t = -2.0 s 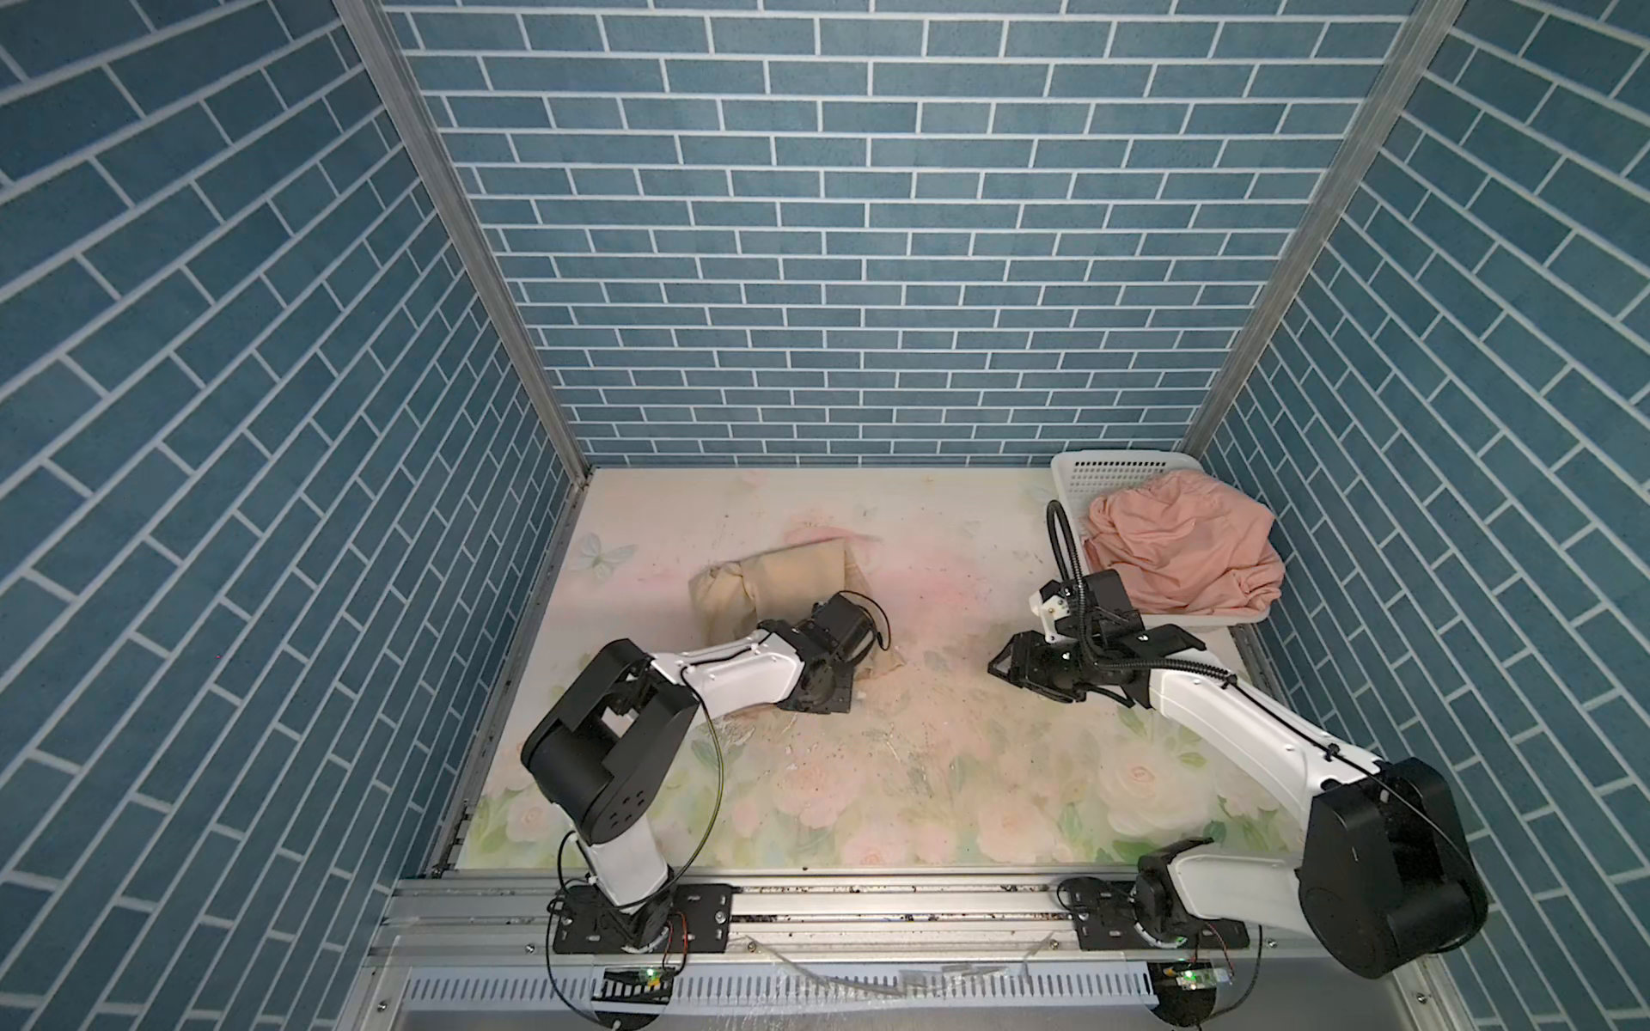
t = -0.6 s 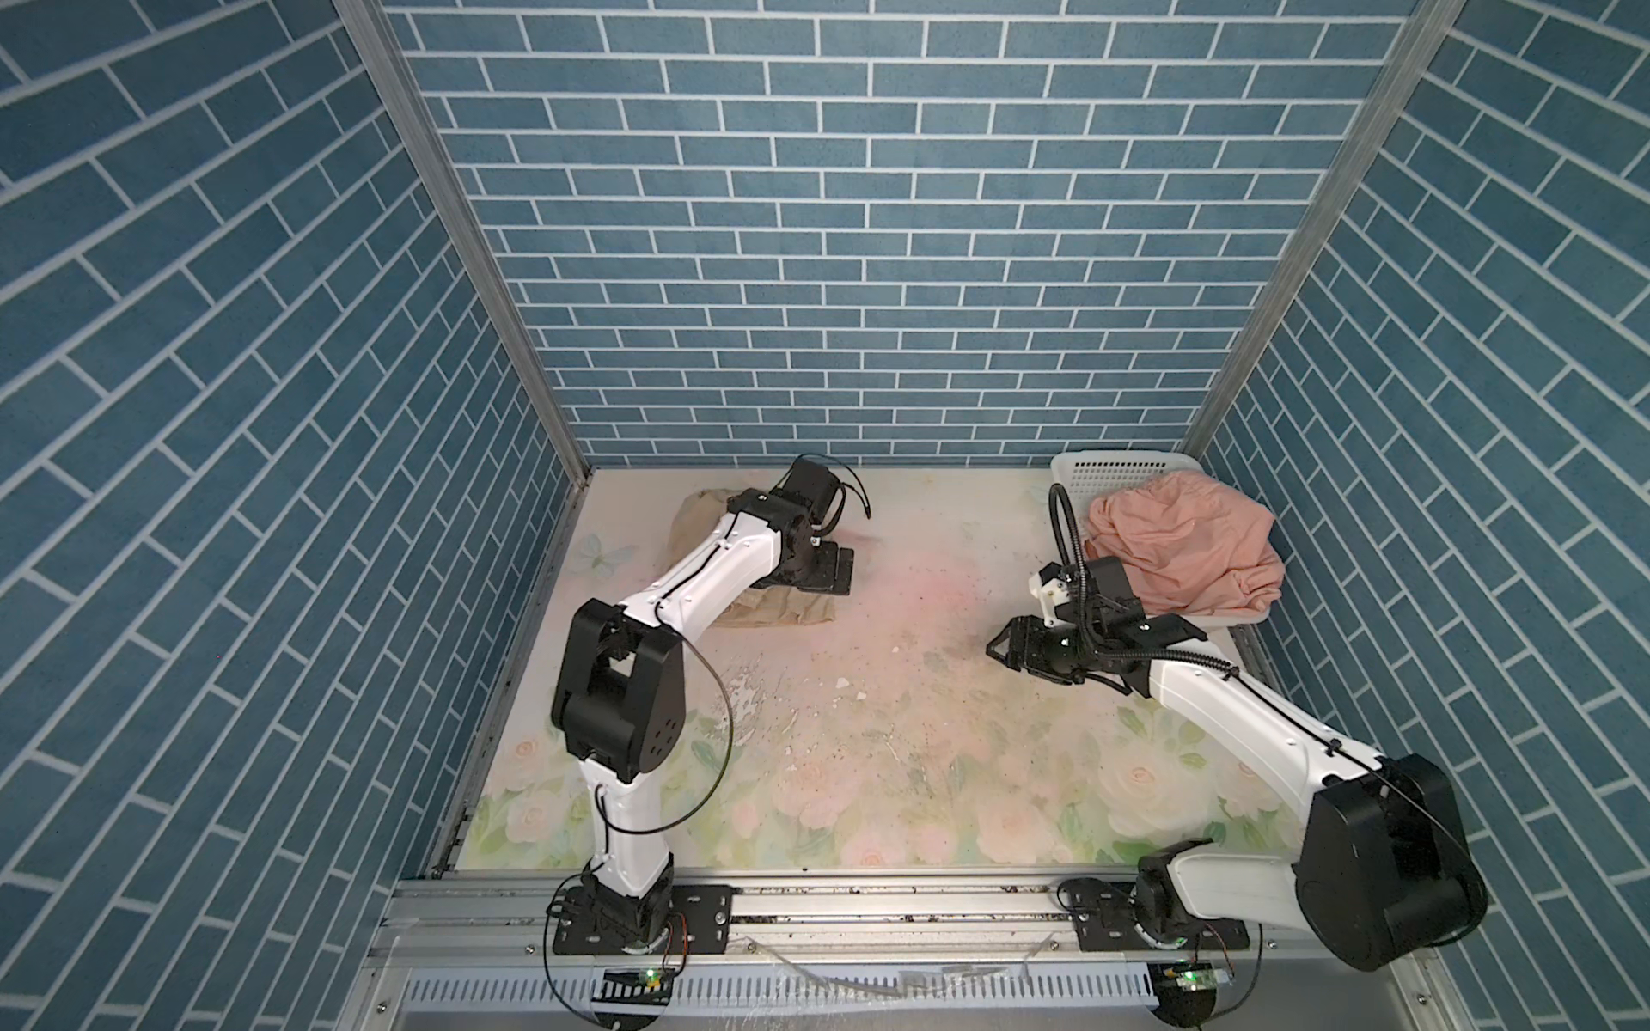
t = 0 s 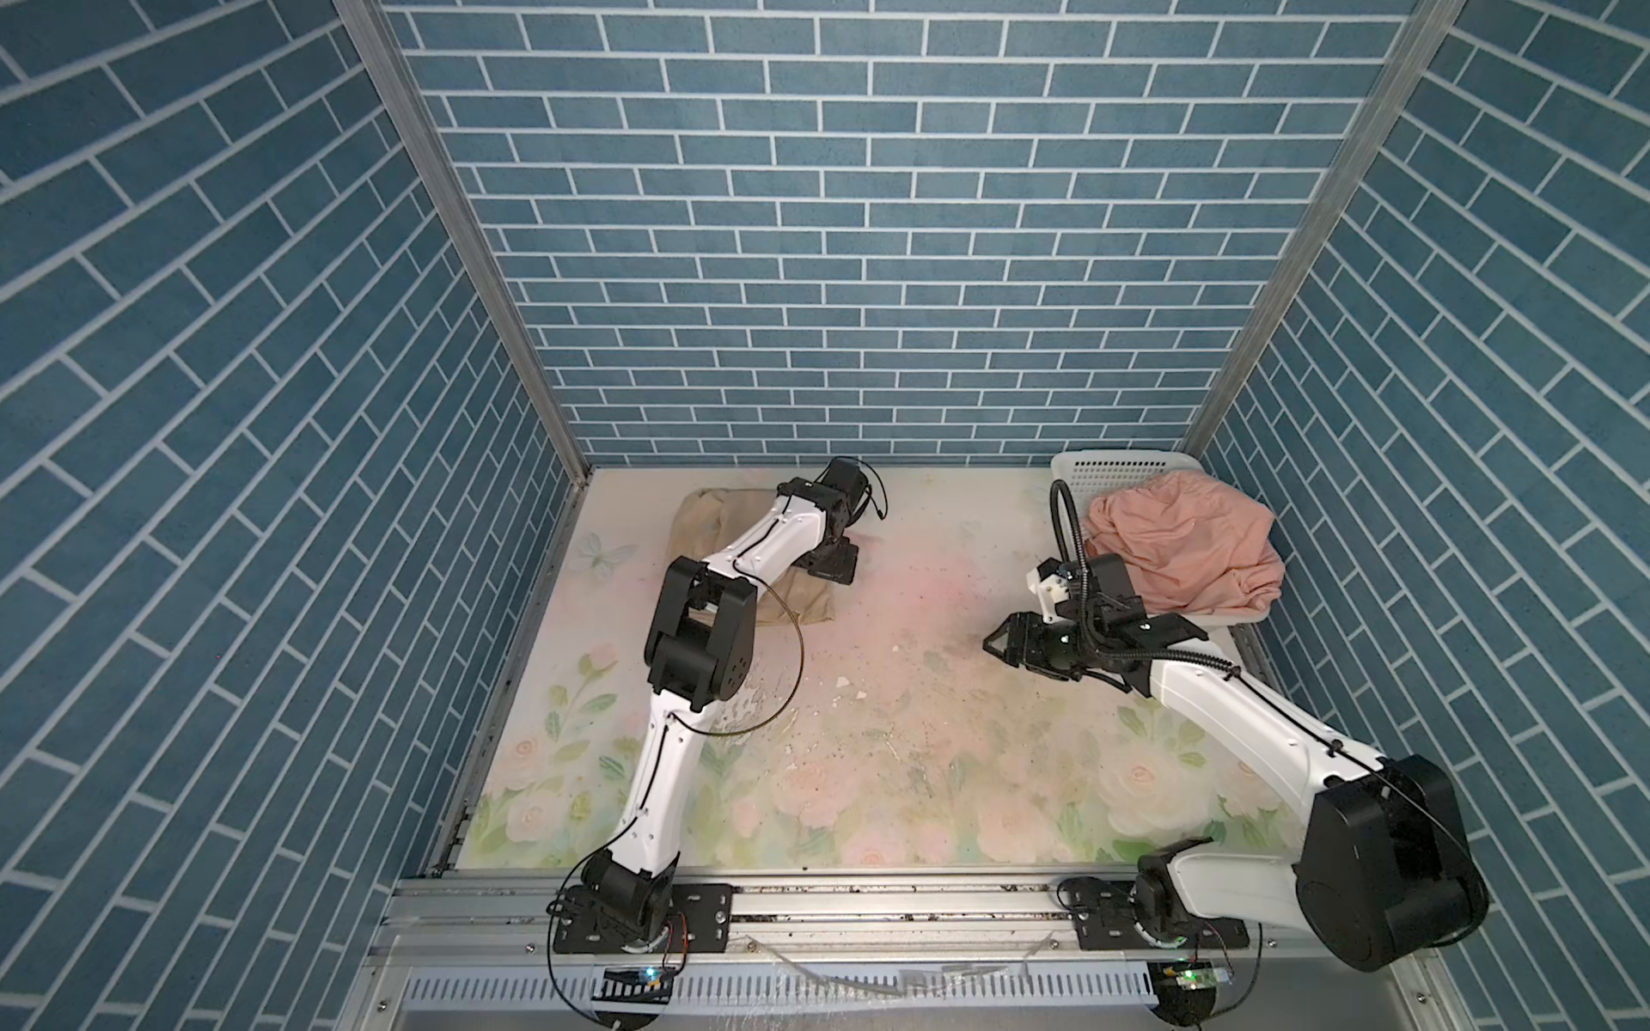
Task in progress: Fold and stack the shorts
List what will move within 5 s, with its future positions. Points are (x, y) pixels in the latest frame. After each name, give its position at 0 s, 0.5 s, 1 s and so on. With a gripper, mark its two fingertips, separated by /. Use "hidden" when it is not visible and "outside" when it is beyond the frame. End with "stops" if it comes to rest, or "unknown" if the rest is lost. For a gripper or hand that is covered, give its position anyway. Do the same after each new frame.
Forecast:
folded tan shorts: (753, 557) (753, 557) (725, 559) (725, 559) (725, 559) (722, 560) (716, 562) (710, 564) (706, 564) stops
robot's left gripper: (778, 560)/(832, 573) (759, 564)/(812, 576) (711, 574)/(760, 579) (771, 588)/(828, 592) (667, 595)/(734, 580) (651, 632)/(718, 611) (644, 637)/(711, 616) (655, 639)/(718, 618) (776, 618)/(814, 616) (808, 559)/(831, 560) (768, 554)/(789, 554)
robot's right gripper: (986, 645)/(1014, 654) (985, 645)/(1013, 654) (985, 644)/(1012, 653) (953, 635)/(983, 641) (824, 589)/(851, 594) (783, 566)/(809, 574) (725, 559)/(750, 565) (761, 596)/(792, 598) (951, 553)/(987, 558) (1038, 582)/(1078, 592) (1055, 586)/(1095, 598)

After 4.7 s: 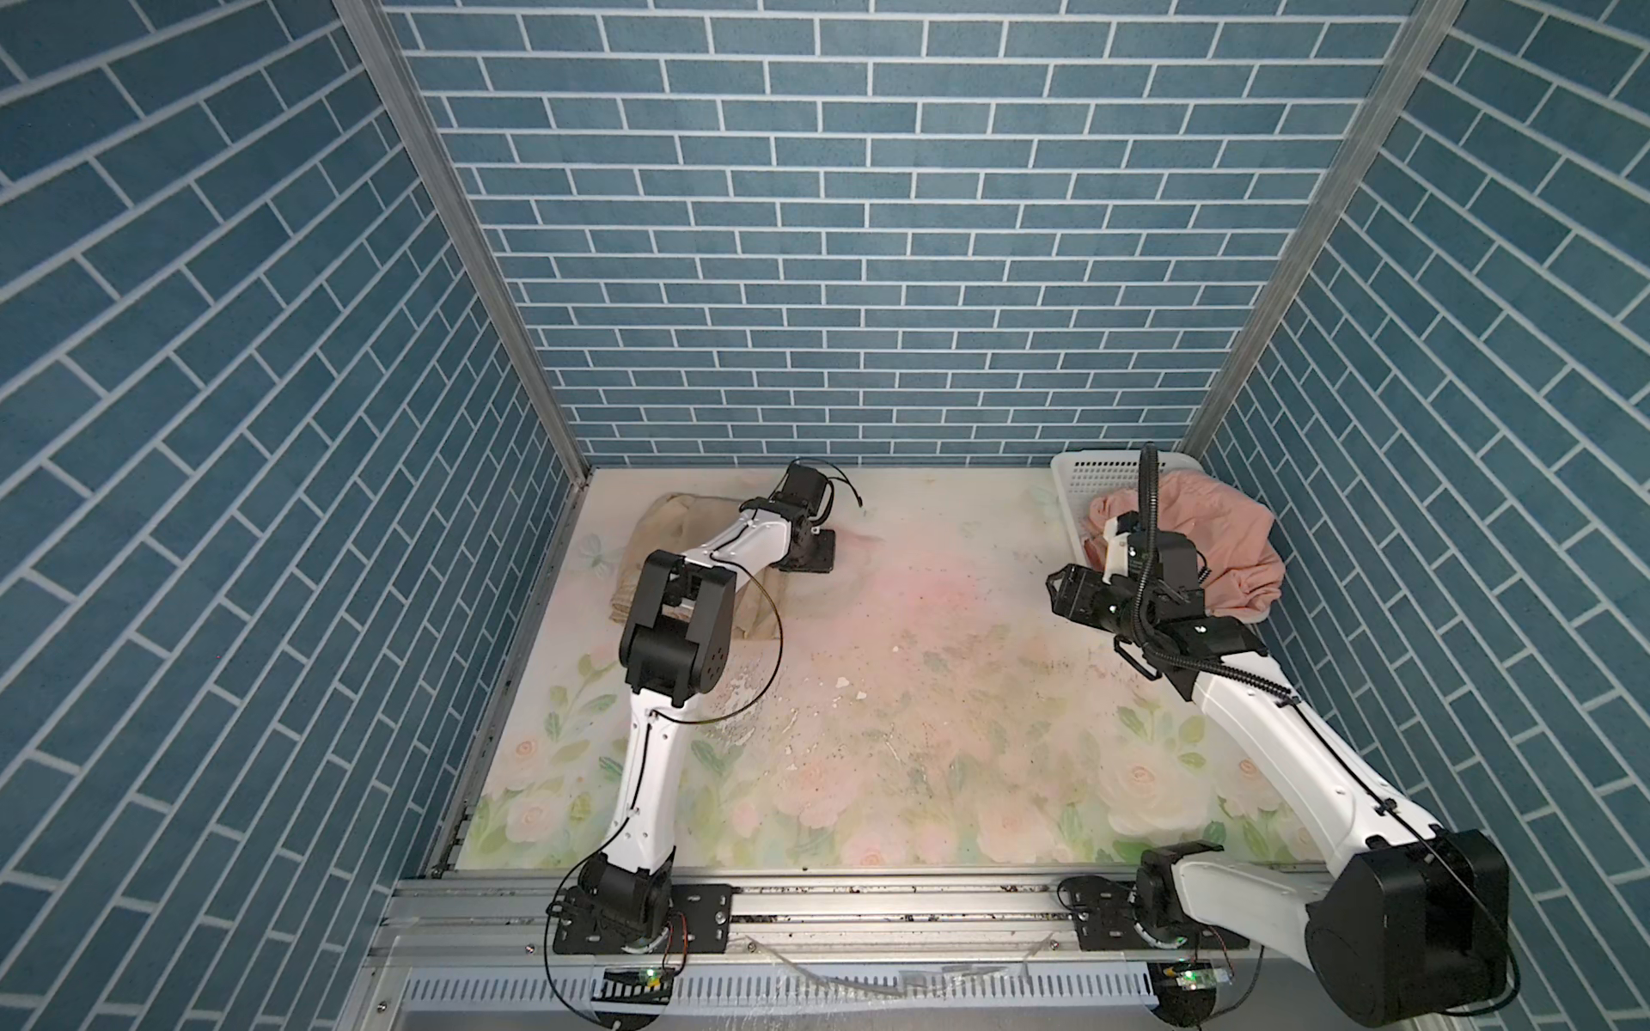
pink drawstring shorts: (1183, 544) (1183, 544) (1182, 547) (1179, 549) (1178, 547) (1174, 548) (1147, 518) (1031, 533) (904, 595) (922, 632) (960, 642)
robot's left gripper: (802, 559)/(824, 560) (757, 555)/(776, 554) (805, 526)/(843, 528) (748, 569)/(809, 572) (715, 619)/(781, 626) (696, 621)/(765, 628) (684, 620)/(753, 626) (641, 620)/(714, 613) (615, 628)/(687, 610) (638, 599)/(701, 584) (664, 599)/(702, 591)
robot's right gripper: (1049, 580)/(1089, 592) (1064, 583)/(1105, 597) (1108, 542)/(1156, 558) (1136, 530)/(1187, 533) (1129, 569)/(1172, 568) (1161, 528)/(1163, 528) (1194, 421)/(1196, 421) (1076, 329)/(1076, 329) (907, 442)/(907, 442) (977, 521)/(977, 521) (989, 541)/(990, 541)

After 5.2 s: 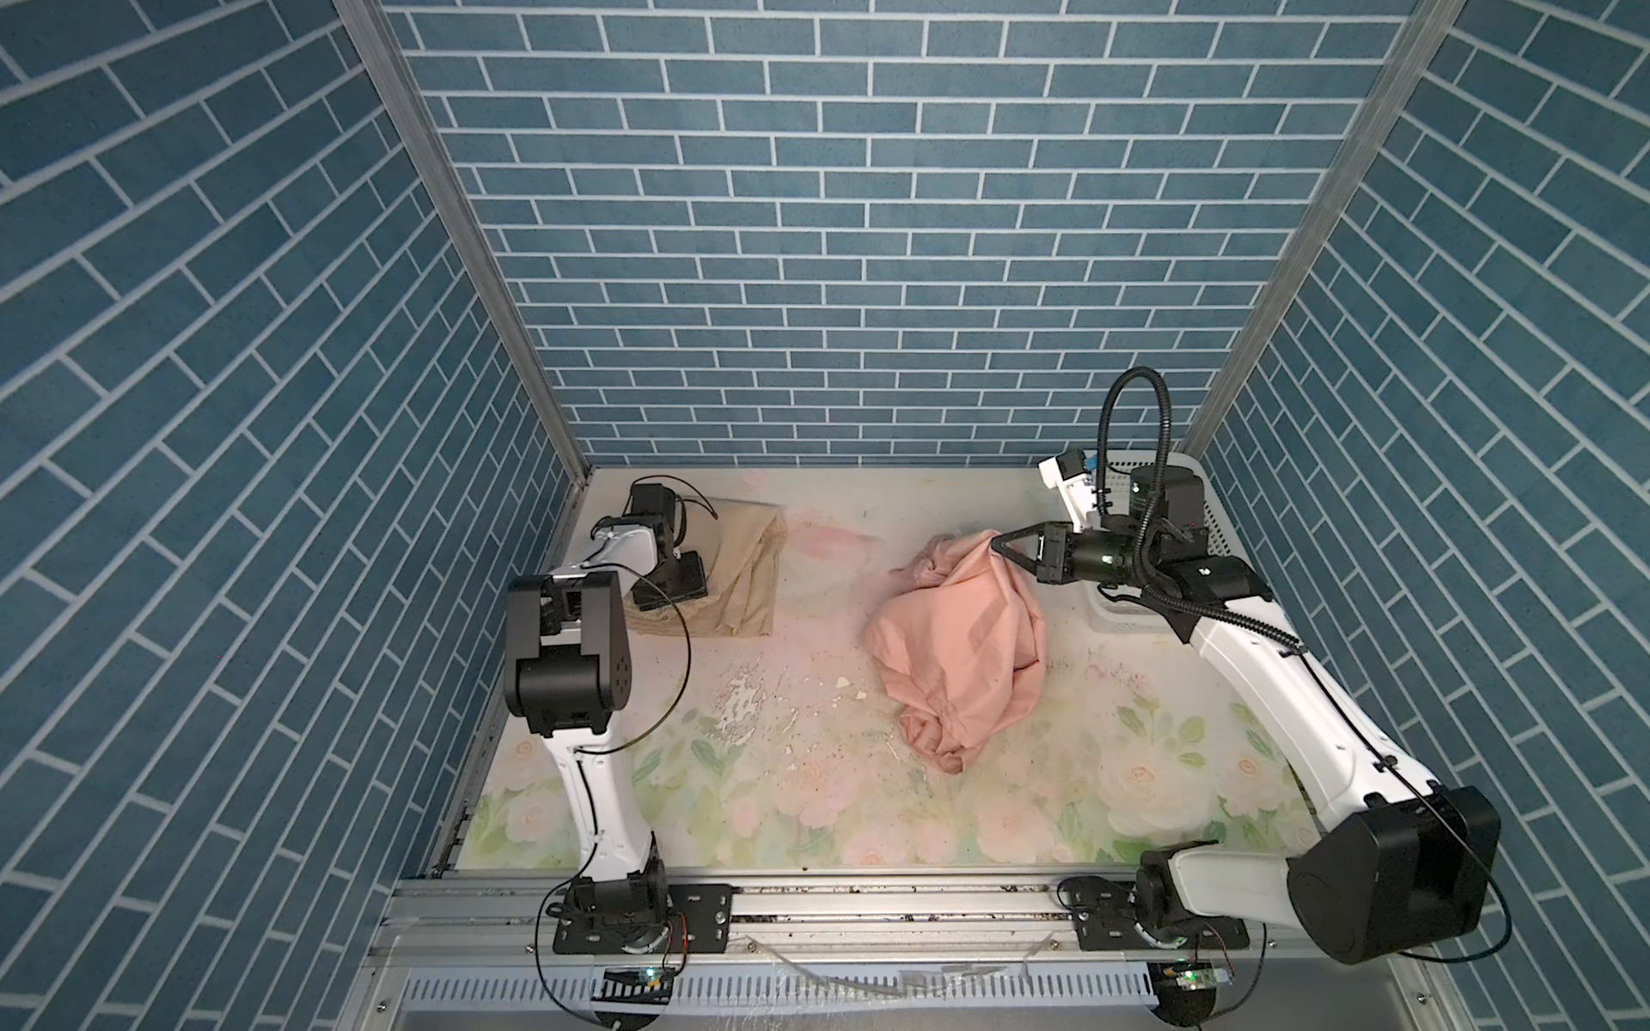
folded tan shorts: (693, 567) (663, 546) stops
pink drawstring shorts: (959, 644) (957, 644) (957, 652) (943, 658) (929, 663) (918, 668) (927, 653) (957, 605) (923, 665) stops
robot's left gripper: (663, 600)/(697, 592) (626, 576)/(657, 563) (620, 572)/(676, 547) (663, 622)/(722, 596) (656, 645)/(719, 622) (676, 672)/(735, 651) (683, 678)/(740, 656) (681, 645)/(740, 628) (667, 627)/(730, 613) (701, 650)/(757, 633) (729, 624)/(783, 613)
robot's right gripper: (993, 543)/(993, 543) (999, 541)/(999, 540) (1005, 561)/(1028, 561) (968, 597)/(970, 596) (865, 620)/(891, 604) (973, 582)/(1006, 590) (949, 591)/(950, 591) (1008, 464)/(1009, 464) (818, 603)/(839, 592) (885, 538)/(919, 523) (839, 576)/(868, 563)

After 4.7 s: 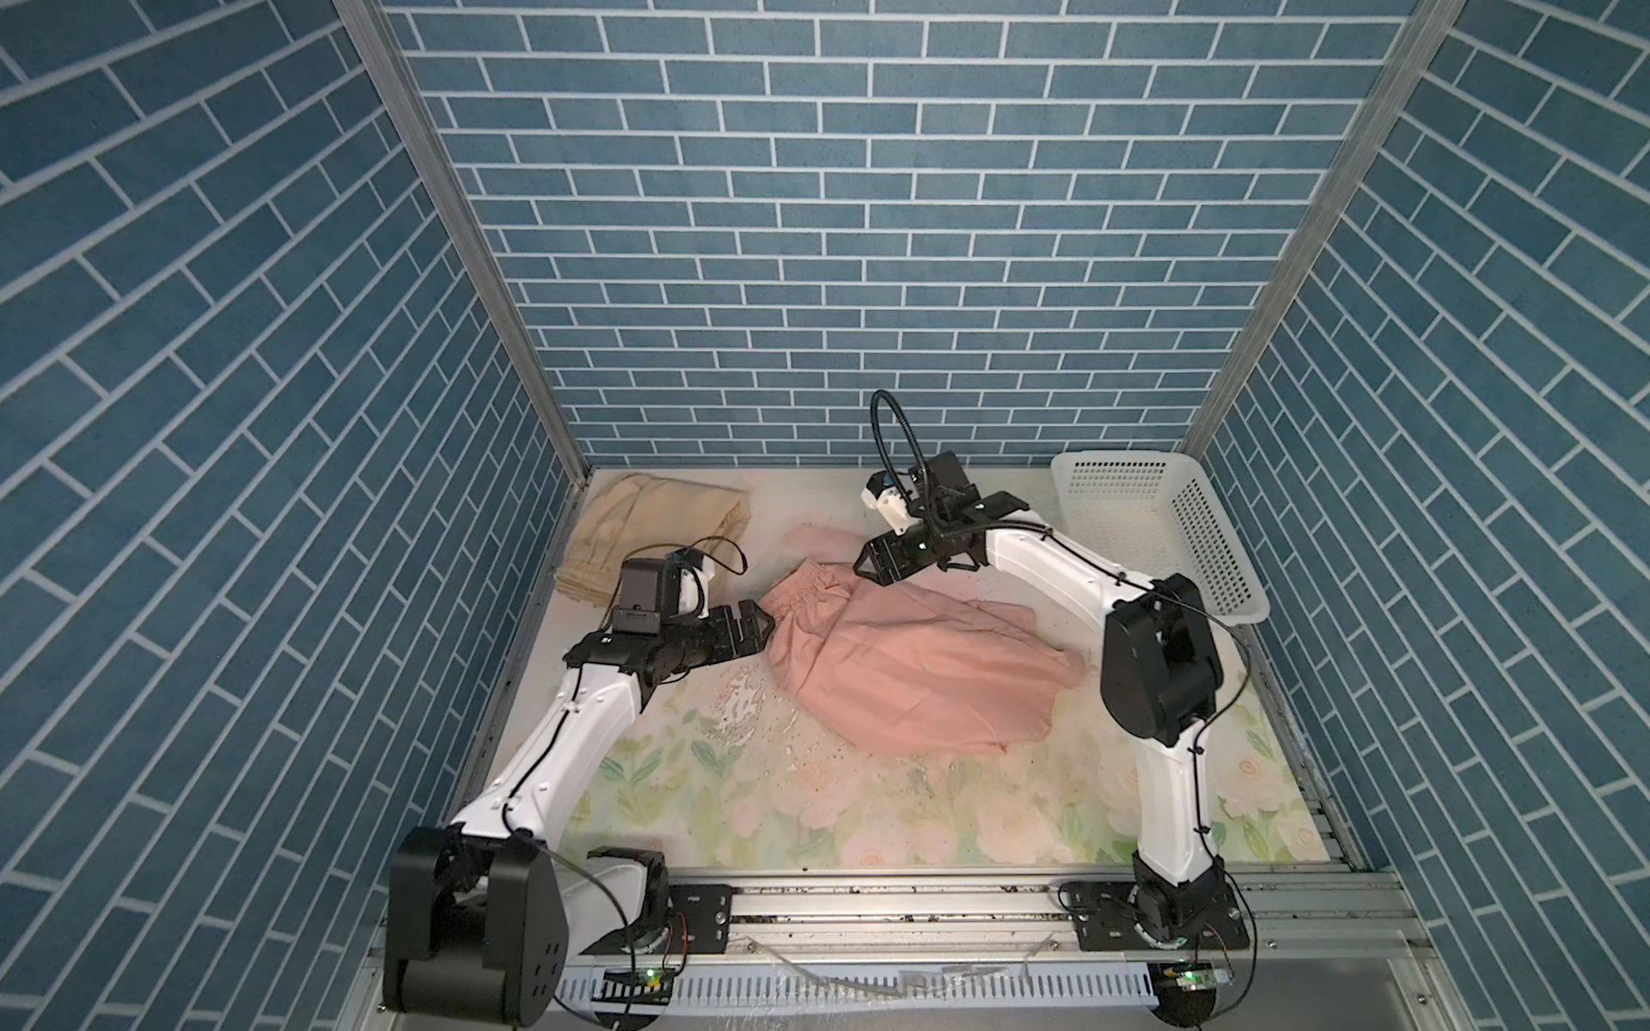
robot's left gripper: (718, 637)/(773, 623) (744, 623)/(798, 616) (809, 555)/(812, 555) (862, 587)/(865, 589) (801, 668)/(815, 675) (744, 730)/(788, 732) (699, 705)/(766, 697) (679, 710)/(749, 698) (693, 660)/(766, 658) (677, 632)/(749, 623) (713, 728)/(769, 706)
robot's right gripper: (857, 568)/(887, 553) (837, 574)/(865, 563) (898, 555)/(925, 551) (925, 540)/(943, 533) (874, 631)/(894, 620) (820, 618)/(841, 593) (779, 636)/(798, 611) (782, 658)/(784, 655) (857, 530)/(858, 529) (851, 539)/(852, 538) (822, 641)/(828, 633)

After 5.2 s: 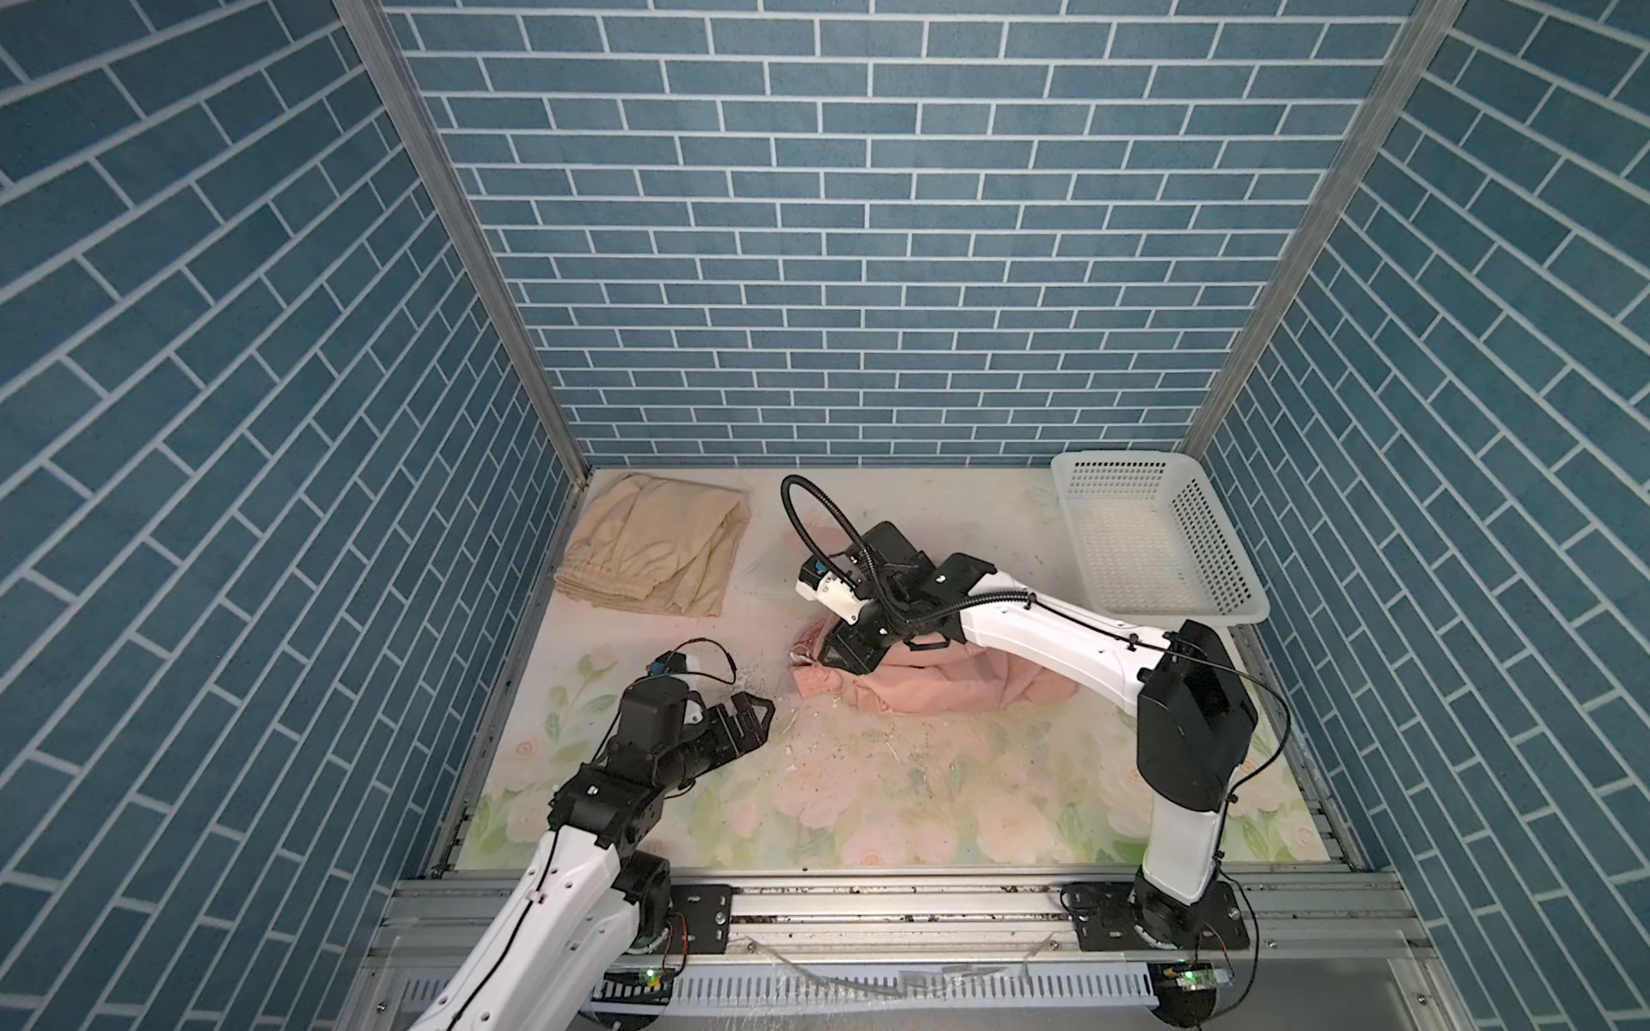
pink drawstring shorts: (928, 644) (926, 648) (925, 650) (925, 650) (926, 650) (928, 650) (936, 652) (925, 583) (928, 541) (897, 602) (864, 642)
robot's left gripper: (722, 732)/(773, 707) (736, 740)/(776, 713) (747, 753)/(784, 729) (752, 749)/(790, 725) (763, 740)/(801, 719) (782, 717)/(818, 697) (817, 685)/(819, 684) (787, 527)/(789, 528) (750, 465)/(753, 467) (721, 459)/(723, 460) (730, 483)/(732, 484)
robot's right gripper: (820, 661)/(835, 642) (828, 704)/(840, 679) (845, 715)/(856, 687) (840, 721)/(850, 691) (841, 696)/(842, 695) (859, 637)/(860, 636) (894, 612)/(895, 611) (987, 457)/(990, 455) (1083, 392)/(1086, 390) (1080, 395)/(1082, 394) (974, 460)/(976, 460)

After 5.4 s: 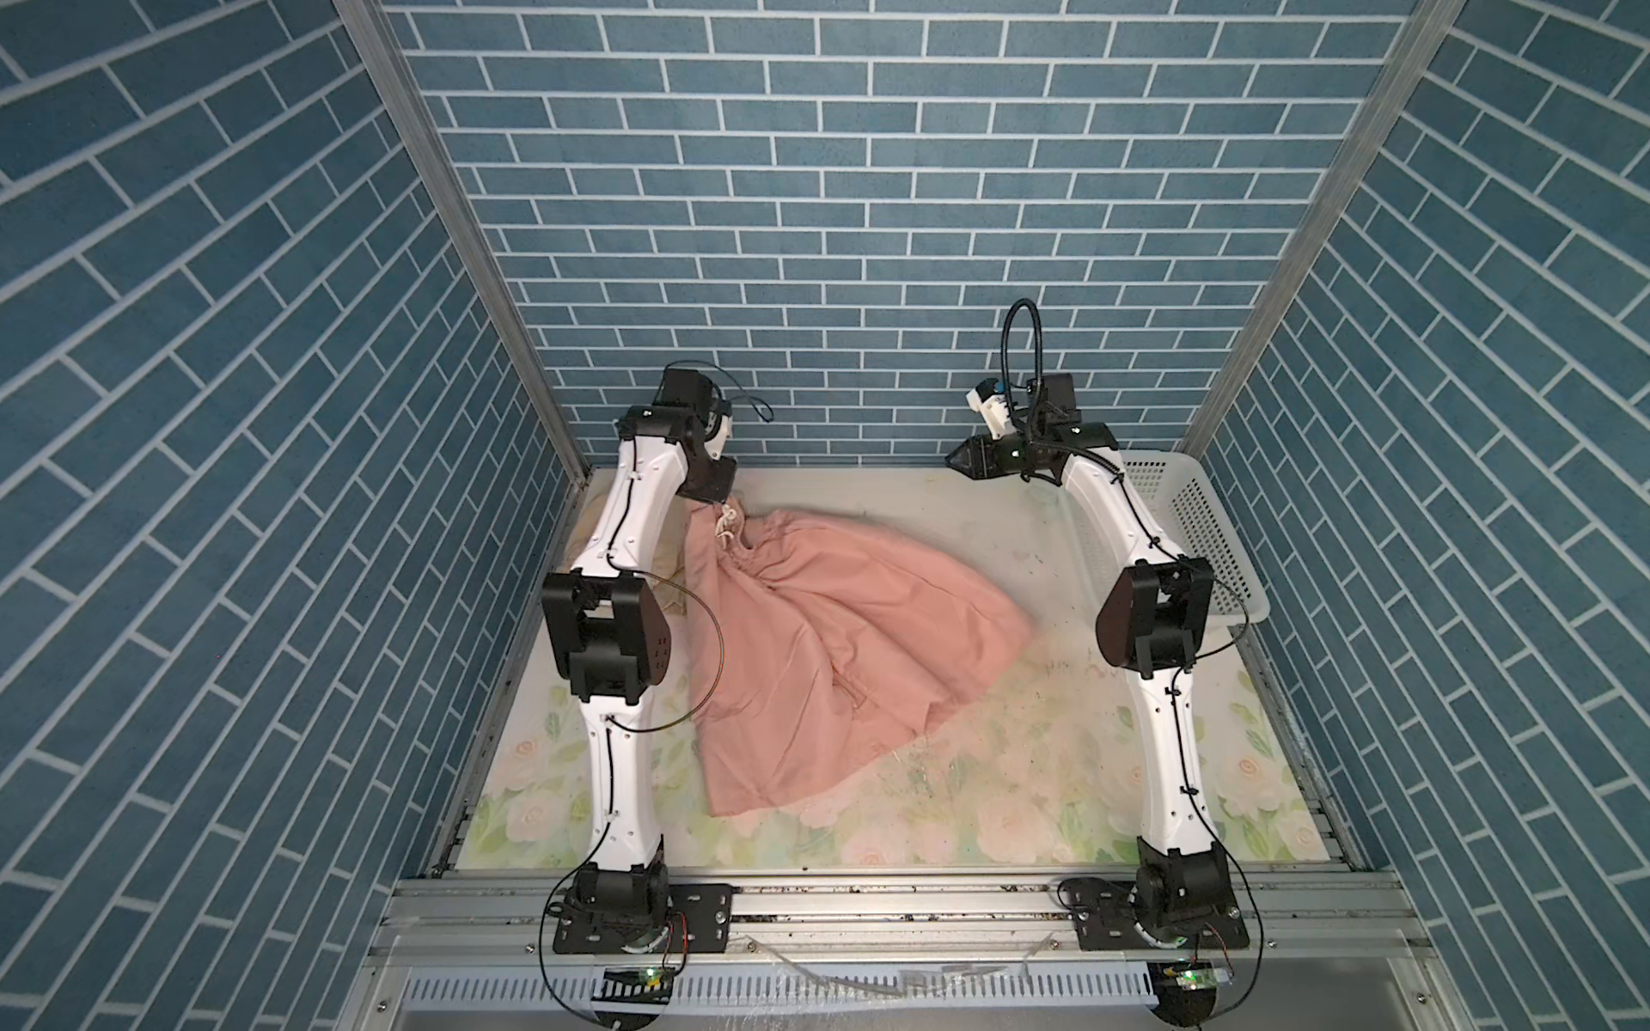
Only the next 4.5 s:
pink drawstring shorts: (833, 642) (811, 643) (797, 644) (797, 644) (807, 648) (849, 647) (863, 643) stops
robot's left gripper: (702, 488)/(712, 491) (639, 500)/(702, 510) (634, 583)/(707, 572) (632, 612)/(705, 599) (627, 611)/(701, 601) (643, 635)/(712, 622) (653, 602)/(717, 598) (665, 594)/(724, 600) (677, 561)/(728, 575) (709, 616)/(712, 616)
robot's right gripper: (946, 460)/(961, 458) (928, 534)/(953, 525) (916, 718)/(948, 705) (891, 713)/(925, 704) (899, 698)/(900, 697) (990, 667)/(991, 667) (994, 635)/(995, 635) stops

